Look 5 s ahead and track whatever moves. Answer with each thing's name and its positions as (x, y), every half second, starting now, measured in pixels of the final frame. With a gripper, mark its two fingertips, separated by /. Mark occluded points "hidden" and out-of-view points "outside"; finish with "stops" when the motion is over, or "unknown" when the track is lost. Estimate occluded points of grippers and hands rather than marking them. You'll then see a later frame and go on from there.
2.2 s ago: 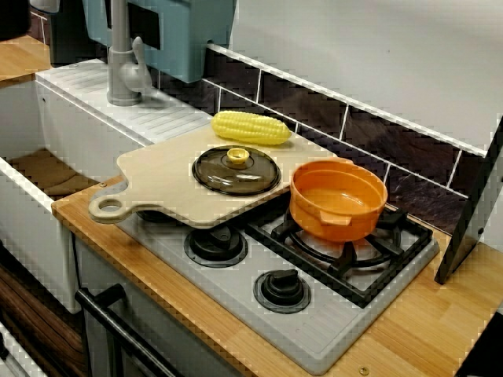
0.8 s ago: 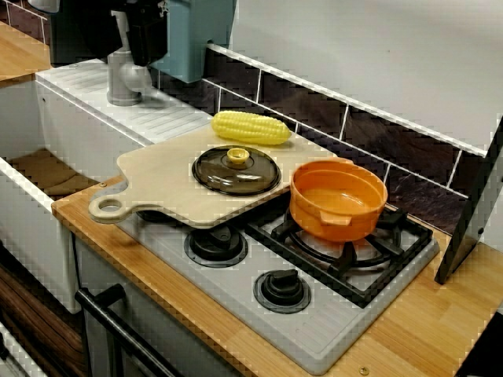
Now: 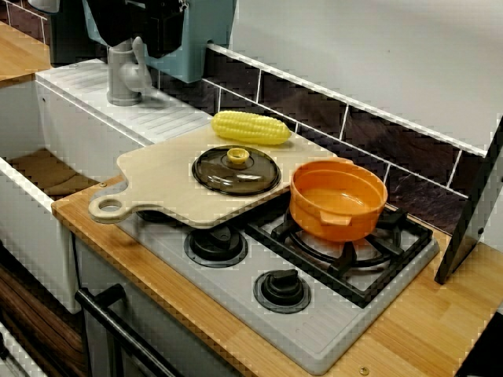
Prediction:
black robot gripper: (112, 42)/(163, 54) (169, 70)/(216, 89) (200, 84)/(240, 104) (200, 85)/(239, 103) (204, 87)/(243, 106) (216, 102)/(254, 123) (226, 122)/(263, 145) (225, 131)/(261, 154) (224, 134)/(260, 157) (223, 140)/(259, 163) (222, 145)/(258, 168)

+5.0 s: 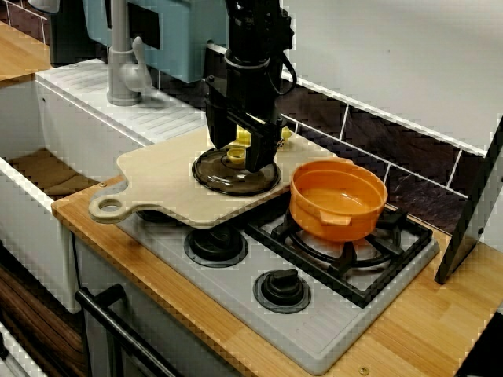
glass lid with yellow knob: (237, 169) (237, 169) (237, 169) (237, 169) (230, 167) (228, 156) (250, 141) (275, 131) (295, 145) (315, 158) (335, 171)
black robot gripper: (222, 145)/(258, 168) (221, 146)/(257, 170) (221, 148)/(256, 172) (220, 150)/(255, 173) (214, 152)/(239, 166) (212, 143)/(232, 152) (233, 127)/(253, 136) (259, 117)/(279, 127) (279, 130)/(300, 141) (300, 143)/(322, 155) (321, 156)/(343, 170)

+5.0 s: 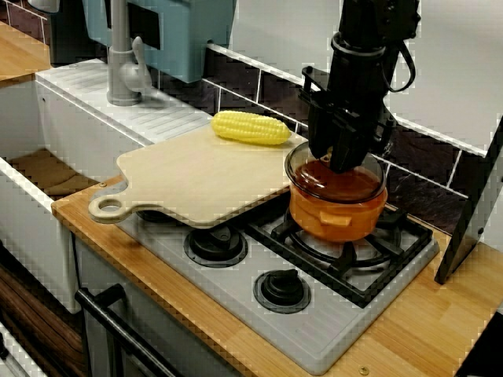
glass lid with yellow knob: (335, 171) (343, 177) (348, 177) (346, 176) (344, 177) stops
black robot gripper: (321, 156)/(343, 170) (330, 161)/(352, 176) (334, 161)/(357, 175) (328, 156)/(354, 173) (320, 151)/(352, 171) (312, 146)/(349, 170) (310, 142)/(352, 168) (320, 141)/(363, 166) (323, 145)/(365, 171) (324, 147)/(365, 174) (323, 152)/(365, 178)

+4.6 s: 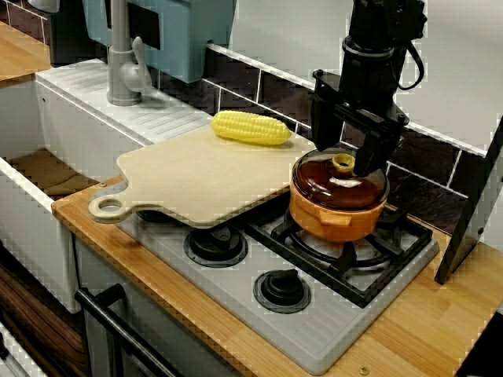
glass lid with yellow knob: (341, 178) (341, 178) (341, 178) (337, 178) (329, 148) (290, 142) (240, 123) (208, 131) (198, 156) (196, 167) (196, 167)
black robot gripper: (324, 147)/(365, 174) (324, 153)/(363, 178) (329, 159)/(358, 175) (327, 162)/(351, 175) (317, 131)/(342, 145) (278, 125)/(303, 138) (228, 106)/(252, 118) (197, 116)/(221, 127) (182, 117)/(218, 133) (185, 102)/(224, 123) (210, 86)/(240, 109)

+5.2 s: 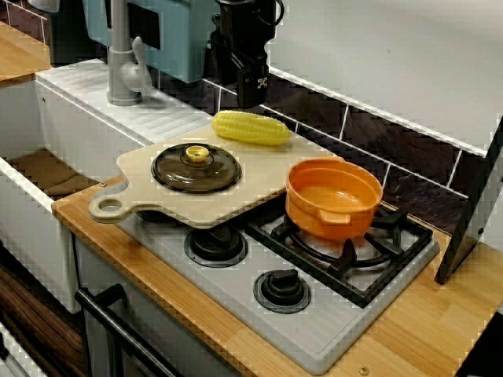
yellow corn cob: (251, 128) (251, 128) (251, 128) (251, 128) (251, 128) (251, 128) (250, 128) (250, 129) (251, 125) (255, 114) (275, 115)
black robot gripper: (228, 82)/(251, 106) (243, 81)/(254, 104) (252, 88)/(259, 112) (250, 95)/(257, 120) (247, 101)/(255, 125) (245, 105)/(255, 129) (242, 111)/(254, 137) (242, 117)/(253, 142) (244, 114)/(252, 134) (246, 103)/(255, 122) (266, 103)/(275, 125)

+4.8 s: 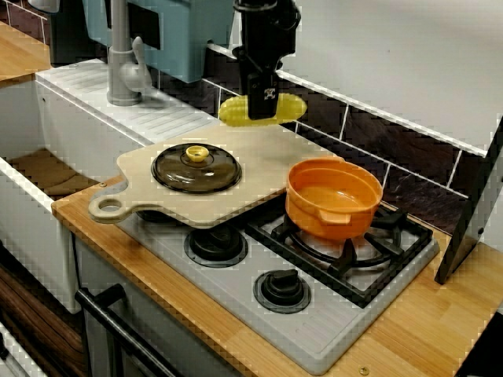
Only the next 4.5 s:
yellow corn cob: (263, 110) (295, 123) (316, 132) (319, 136) (321, 140) (319, 152) (326, 178) (330, 190) stops
black robot gripper: (253, 98)/(262, 119) (286, 111)/(295, 134) (307, 120)/(316, 145) (309, 124)/(320, 149) (312, 128)/(323, 154) (311, 138)/(322, 166) (305, 139)/(318, 171) (292, 126)/(309, 160) (256, 119)/(278, 150) (223, 115)/(250, 145)

